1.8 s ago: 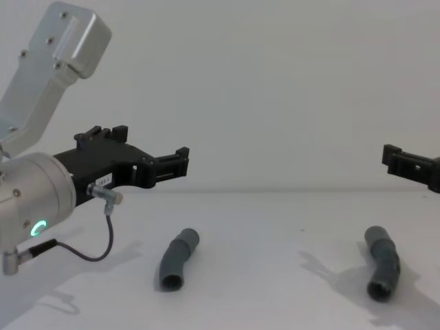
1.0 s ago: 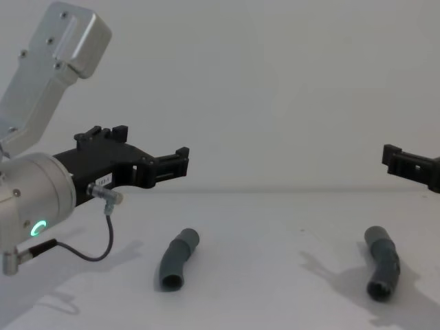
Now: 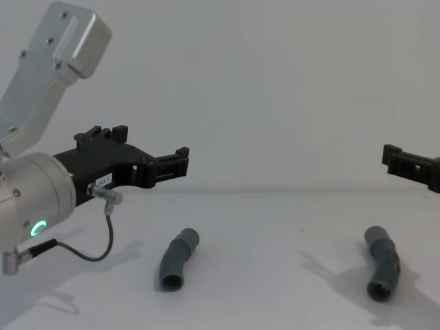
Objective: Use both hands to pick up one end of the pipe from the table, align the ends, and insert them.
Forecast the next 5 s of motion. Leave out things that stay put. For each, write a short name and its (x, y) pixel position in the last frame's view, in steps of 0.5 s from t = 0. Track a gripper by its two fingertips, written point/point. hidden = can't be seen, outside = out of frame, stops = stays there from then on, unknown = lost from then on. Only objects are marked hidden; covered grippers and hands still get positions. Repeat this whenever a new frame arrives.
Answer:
left gripper: (183, 153)/(121, 131) (183, 153)/(121, 131) (185, 160)/(126, 140) (188, 168)/(132, 152) (191, 177)/(138, 163) (196, 192)/(150, 178) (201, 208)/(163, 194) (206, 224)/(177, 210) (204, 239)/(177, 224) (212, 247)/(186, 233) (218, 257)/(191, 241)

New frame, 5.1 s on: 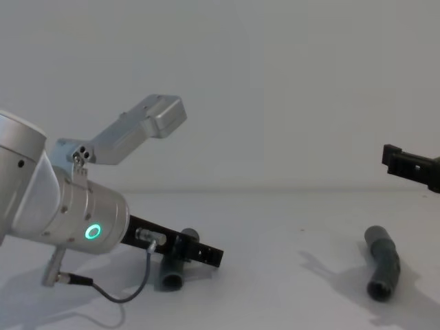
left gripper: (219, 258)/(192, 243) (217, 258)/(195, 244) (214, 258)/(197, 245) (211, 257)/(197, 246) (208, 257)/(196, 247) stops
right gripper: (388, 154)/(439, 158) (388, 154)/(439, 158) (388, 154)/(439, 158) (388, 154)/(439, 158) (388, 154)/(439, 158) (388, 154)/(439, 158) (388, 154)/(439, 158) (388, 155)/(439, 159) (385, 162)/(436, 164) (373, 188)/(418, 186) (360, 215)/(400, 207)

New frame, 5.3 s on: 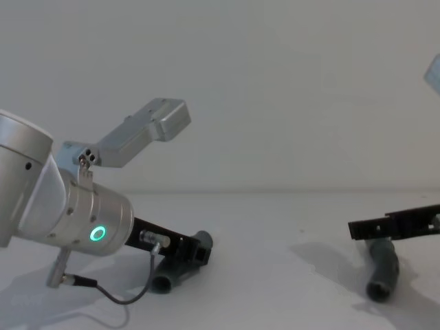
gray pipe with white connector: (182, 260) (182, 260) (182, 260) (182, 260) (182, 260) (182, 260) (186, 249) (197, 219) (208, 193) (212, 183) (209, 178)
gray corrugated pipe: (384, 263) (384, 263) (384, 263) (386, 263) (393, 263) (397, 263) (397, 263) (397, 262) (397, 262) (397, 257) (396, 231)
left gripper: (206, 256)/(196, 247) (206, 256)/(196, 247) (206, 256)/(196, 247) (206, 256)/(196, 247) (206, 256)/(196, 247) (206, 256)/(196, 247) (211, 247)/(200, 237) (224, 219)/(210, 208) (235, 195)/(219, 182) (238, 188)/(223, 172) (233, 185)/(220, 167)
right gripper: (353, 230)/(390, 219) (355, 245)/(388, 234) (356, 256)/(386, 244) (359, 258)/(385, 246) (369, 257)/(384, 248) (374, 256)/(388, 247) (374, 255)/(388, 247) (374, 255)/(388, 246) (374, 255)/(388, 246) (374, 251)/(388, 240) (373, 228)/(386, 214)

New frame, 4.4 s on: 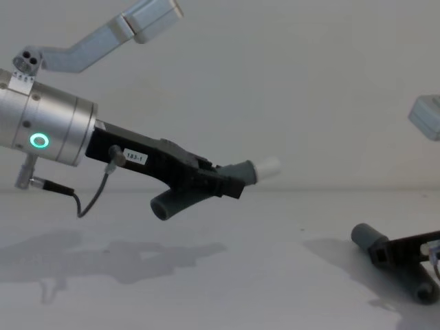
gray pipe with white connector: (213, 184) (209, 179) (206, 175) (205, 172) (206, 171) (206, 173) (207, 176) stops
gray corrugated pipe: (397, 262) (396, 236) (395, 210) (389, 188) (380, 163) (373, 147) (376, 147) (373, 149) (366, 148) (359, 147) (353, 148)
left gripper: (239, 189)/(224, 173) (234, 185)/(220, 168) (229, 182)/(217, 163) (228, 179)/(215, 161) (228, 178)/(215, 160) (229, 181)/(218, 161) (230, 186)/(222, 163) stops
right gripper: (374, 255)/(388, 245) (373, 233)/(387, 219) (372, 210)/(385, 193) (363, 194)/(374, 173) (354, 173)/(358, 148) (346, 159)/(345, 133) (350, 162)/(346, 136) (347, 164)/(341, 139) (338, 165)/(332, 138) (328, 164)/(322, 136) (322, 166)/(315, 137)

